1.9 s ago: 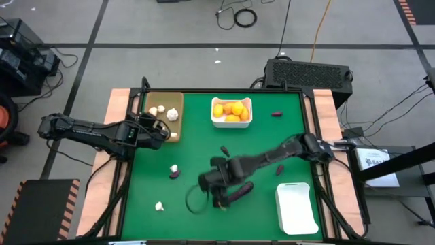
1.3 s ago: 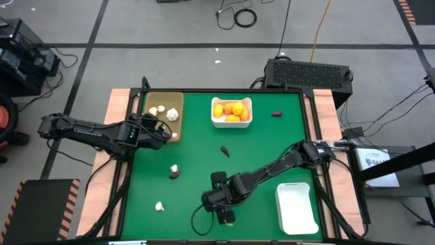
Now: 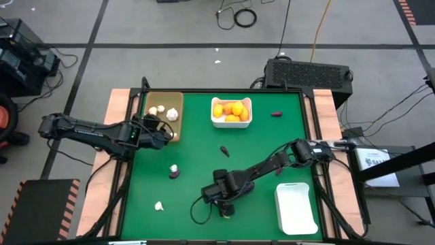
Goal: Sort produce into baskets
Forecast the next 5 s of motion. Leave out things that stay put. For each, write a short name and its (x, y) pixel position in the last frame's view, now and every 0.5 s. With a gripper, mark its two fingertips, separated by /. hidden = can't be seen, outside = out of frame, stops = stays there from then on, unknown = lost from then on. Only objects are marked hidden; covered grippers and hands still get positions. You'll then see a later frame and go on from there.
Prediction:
robot's left gripper: (158, 118)/(166, 124) (158, 118)/(166, 124) (158, 118)/(166, 124) (157, 118)/(165, 123) (144, 107)/(154, 110) (135, 103)/(146, 105) (136, 104)/(146, 106) (141, 105)/(151, 108) (184, 132)/(188, 138) (189, 145)/(192, 152) (176, 159)/(182, 166)
robot's right gripper: (220, 203)/(217, 189) (216, 202)/(214, 190) (217, 199)/(216, 191) (191, 170)/(190, 163) (169, 130)/(171, 123) (166, 125)/(169, 119) (167, 126)/(171, 114) (198, 137)/(200, 125) (228, 152)/(230, 138) (252, 160)/(252, 146) (247, 156)/(250, 142)

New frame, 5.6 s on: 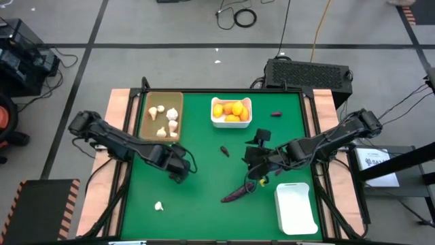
robot's left gripper: (172, 161)/(179, 168) (171, 160)/(177, 168) (170, 164)/(175, 172) (171, 164)/(176, 172) (172, 162)/(176, 171) (173, 163)/(176, 168) (170, 138)/(172, 143) (157, 111)/(161, 115) (154, 102)/(162, 109) (168, 129)/(174, 138) (170, 171)/(170, 183)
robot's right gripper: (242, 158)/(245, 143) (241, 161)/(244, 147) (241, 162)/(245, 148) (242, 163)/(246, 149) (241, 163)/(244, 150) (240, 164)/(243, 150) (238, 163)/(242, 150) (235, 164)/(239, 150) stops

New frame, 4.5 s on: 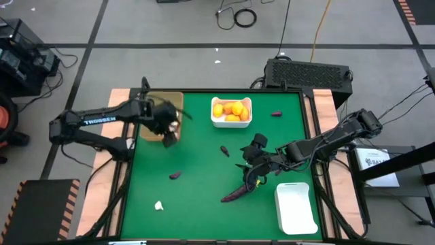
robot's left gripper: (168, 129)/(174, 138) (170, 171)/(170, 183) (166, 198)/(162, 211) (162, 201)/(159, 214) (161, 200)/(158, 213) (161, 199)/(156, 211) (160, 200)/(156, 209) (166, 195)/(163, 202) (178, 153)/(177, 160) (164, 104)/(167, 109) (157, 99)/(163, 105)
robot's right gripper: (236, 164)/(240, 150) (234, 166)/(239, 152) (231, 177)/(233, 163) stops

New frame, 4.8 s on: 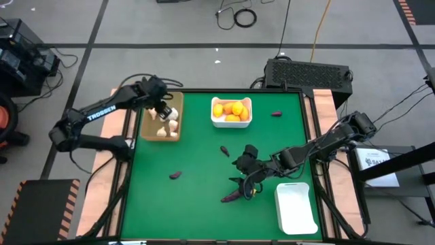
robot's left gripper: (158, 100)/(163, 104) (158, 99)/(165, 106) (194, 109)/(197, 118) stops
robot's right gripper: (229, 178)/(232, 164) (228, 174)/(232, 160) (228, 172)/(232, 158) (232, 182)/(230, 167) (239, 190)/(235, 176) (240, 200)/(236, 187) (240, 200)/(236, 188) (236, 196)/(234, 189) (236, 197)/(236, 191) (238, 199)/(236, 186) (239, 202)/(237, 190)

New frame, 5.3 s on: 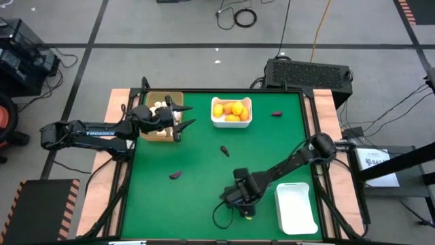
robot's left gripper: (193, 108)/(195, 120) (193, 108)/(195, 120) (193, 108)/(195, 120) (193, 108)/(195, 120) (193, 109)/(196, 120) (193, 108)/(196, 120) (193, 109)/(196, 121) (191, 111)/(195, 121) (174, 108)/(177, 118) stops
robot's right gripper: (240, 199)/(239, 191) (243, 197)/(242, 190) (248, 199)/(248, 193) (262, 193)/(263, 187) (289, 203)/(294, 199) (295, 207)/(303, 205) (295, 200)/(305, 195) (263, 163)/(271, 157) (221, 153)/(227, 146) (220, 155)/(225, 148) (221, 155)/(225, 150)

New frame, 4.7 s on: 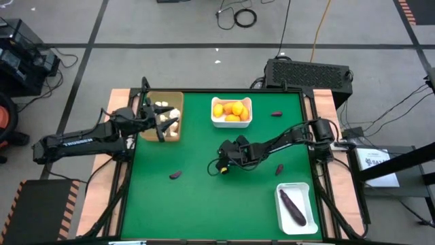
robot's right gripper: (221, 155)/(226, 148) (221, 156)/(223, 153) (226, 181)/(227, 179) (268, 191)/(269, 188) (287, 205)/(288, 202) (297, 201)/(299, 198) (296, 202)/(300, 196) (285, 189)/(290, 184) (288, 169)/(292, 165) (283, 157)/(288, 155) (277, 163)/(284, 161)

